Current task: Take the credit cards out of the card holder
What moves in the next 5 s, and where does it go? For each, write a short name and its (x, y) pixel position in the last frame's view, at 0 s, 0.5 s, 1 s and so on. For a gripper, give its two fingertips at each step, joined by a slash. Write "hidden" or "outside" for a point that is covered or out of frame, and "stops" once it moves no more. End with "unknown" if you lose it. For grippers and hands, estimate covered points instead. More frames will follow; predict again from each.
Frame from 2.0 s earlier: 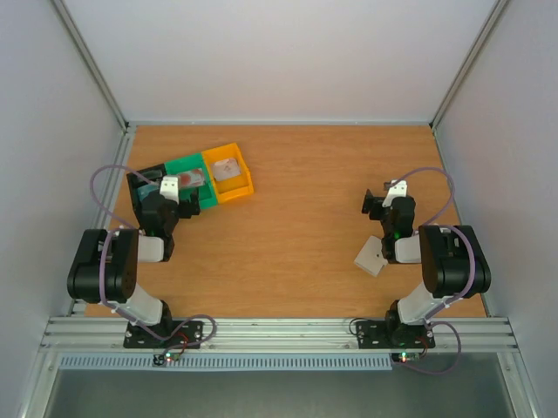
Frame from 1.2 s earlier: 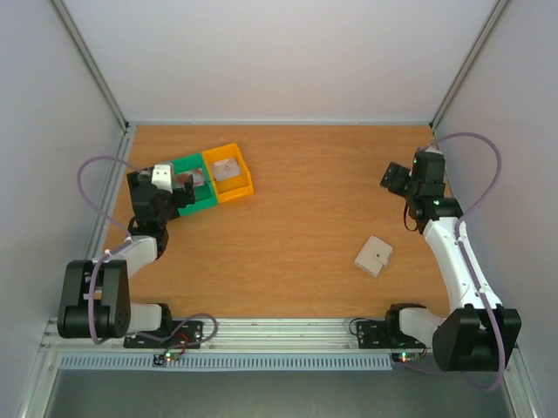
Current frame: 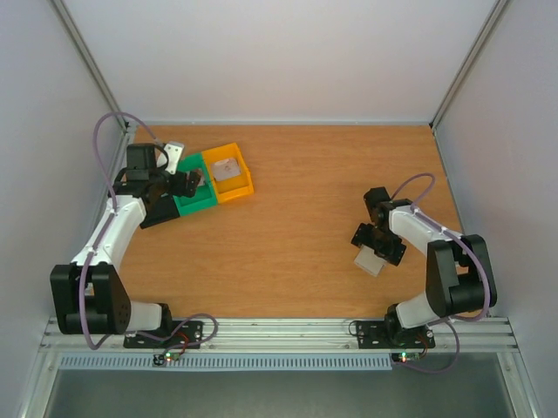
beige card holder: (373, 256) (370, 255) (359, 252) (353, 250) (351, 248) (351, 243) (302, 191) (278, 181) (271, 187) (263, 201) (234, 240)
robot's left gripper: (173, 169)/(202, 178) (174, 170)/(202, 179) (172, 170)/(201, 179) (172, 170)/(201, 180) (174, 170)/(202, 180) (185, 165)/(212, 175) (234, 159)/(253, 175) (259, 171)/(275, 185) (268, 179)/(269, 180) (260, 187)/(261, 188) (228, 229)/(228, 232)
robot's right gripper: (358, 251)/(390, 256) (355, 251)/(385, 255) (338, 254)/(368, 249) (336, 255)/(364, 253) (338, 254)/(359, 252) (339, 248)/(359, 245) (292, 211)/(310, 201) (265, 205)/(282, 190) (262, 209)/(284, 189) (284, 229)/(304, 198) (266, 247)/(273, 208)

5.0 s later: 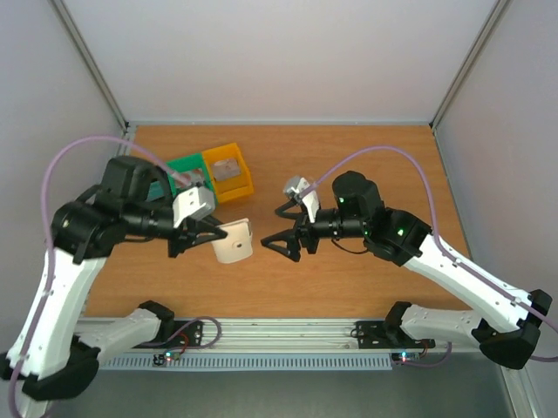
beige card holder: (233, 241) (243, 245) (247, 247) (249, 247) (250, 242) (247, 240) (242, 214) (233, 202) stops
robot's left gripper: (227, 230)/(228, 233) (235, 237)/(235, 240) (239, 238)/(239, 241) (241, 238)/(240, 248) (243, 223)/(244, 256) (247, 243)/(247, 245) (244, 218)/(245, 221) (234, 206)/(236, 208) (233, 205)/(235, 207) stops
robot's right gripper: (266, 248)/(272, 209) (255, 268)/(252, 225) (253, 253)/(251, 226) (255, 245)/(255, 240) (261, 239)/(261, 233) (258, 234)/(258, 229) (271, 200)/(280, 183) (241, 199)/(251, 188) (232, 203)/(243, 192) stops

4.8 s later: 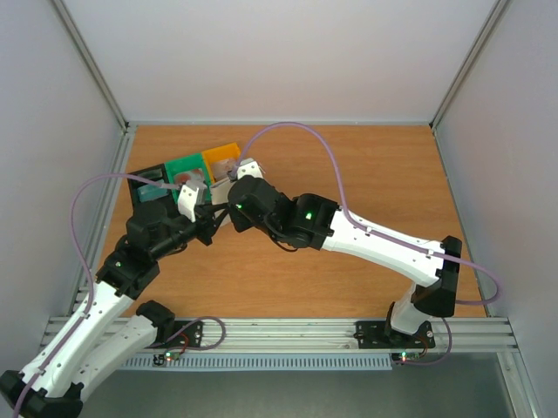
beige card holder: (228, 202) (228, 202) (228, 202) (229, 204) (234, 208) (242, 217) (249, 228) (253, 238) (254, 244) stops
robot's left gripper: (230, 204)/(232, 206) (229, 206)/(232, 207) (227, 205)/(229, 207) (230, 209)/(232, 210) (234, 213)/(236, 214) (245, 219)/(246, 222) (251, 237)/(251, 240) (255, 243)/(255, 246) (254, 252)/(254, 255) stops
robot's right gripper: (232, 202)/(242, 193) (234, 202)/(241, 195) (231, 199)/(234, 197) (246, 199)/(246, 199) (289, 205)/(295, 200) (254, 237)/(263, 208) (278, 231)/(282, 213) (273, 248)/(274, 226) (276, 260)/(274, 238) (282, 260)/(280, 240) (277, 252)/(277, 232)

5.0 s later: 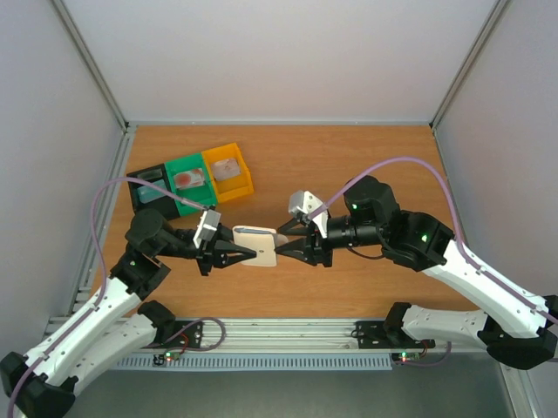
beige card holder: (255, 246) (256, 249) (257, 251) (258, 248) (277, 206) (270, 199) (265, 203) (269, 211) (264, 221) (257, 230) (256, 235)
robot's left gripper: (256, 251)/(256, 255) (257, 254)/(256, 258) (258, 256)/(257, 260) (260, 253)/(259, 256) (253, 208)/(265, 240) (245, 202)/(264, 230) (247, 213)/(252, 219) (252, 231)/(254, 240) (247, 215)/(252, 226) (249, 231)/(249, 231) (249, 234)/(249, 234)
robot's right gripper: (277, 252)/(276, 232) (277, 254)/(276, 233) (277, 254)/(276, 232) (273, 250)/(273, 250) (290, 205)/(291, 204) (283, 208)/(283, 207) (285, 214)/(286, 213) (288, 224)/(288, 224) (286, 233)/(286, 233) (287, 242)/(288, 232) (277, 255)/(277, 221)

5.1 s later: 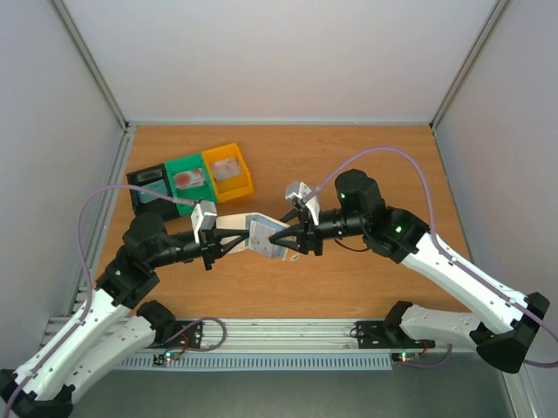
beige card holder: (257, 235) (271, 225) (271, 226) (261, 235) (259, 239) (258, 239) (258, 238) (258, 236) (260, 234) (264, 233) (272, 234)
white card with red pattern: (262, 239) (276, 226) (277, 228) (269, 239) (265, 244) (264, 246) (263, 244) (262, 243) stops
robot's left gripper: (249, 234)/(249, 234) (229, 210)/(241, 226) (239, 230)/(244, 249) (253, 239)/(254, 250) (255, 243)/(255, 252) (256, 248)/(256, 248) (254, 246)/(254, 246) (254, 244)/(254, 246) (253, 245)/(253, 245) (252, 243)/(252, 243) (249, 240)/(249, 240)
robot's right gripper: (272, 242)/(272, 227) (282, 236)/(282, 233) (287, 200)/(289, 199) (275, 235)/(275, 233) (269, 244)/(269, 241) (270, 249)/(269, 240) (277, 251)/(277, 241) (276, 248)/(276, 246) (277, 247)/(277, 245) (286, 241)/(285, 238) (298, 235)/(298, 232)

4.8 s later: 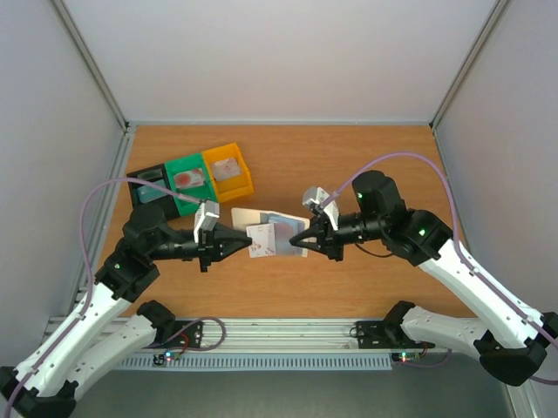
beige card holder: (270, 233) (276, 237) (283, 251) (290, 260) stops
white card with red pattern: (261, 240) (258, 237) (258, 235) (259, 235) (258, 234) (246, 216) (243, 213) (253, 205) (256, 214) (251, 220) (243, 220)
robot's left gripper: (251, 242)/(251, 242) (247, 237)/(247, 237) (250, 236)/(250, 236) (250, 236)/(250, 236) (250, 241)/(250, 241) (236, 213)/(236, 213) (234, 219)/(234, 219) (232, 209)/(236, 234) (233, 209)/(244, 223) (241, 227)/(243, 221) (239, 228)/(239, 228)
robot's right gripper: (292, 241)/(292, 238) (300, 228)/(301, 226) (291, 257)/(292, 256) (304, 262)/(310, 262) (321, 221)/(339, 216) (271, 250)/(270, 216) (259, 224)/(259, 223) (266, 221)/(266, 221) (268, 223)/(268, 223) (264, 227)/(264, 227) (273, 219)/(284, 207)

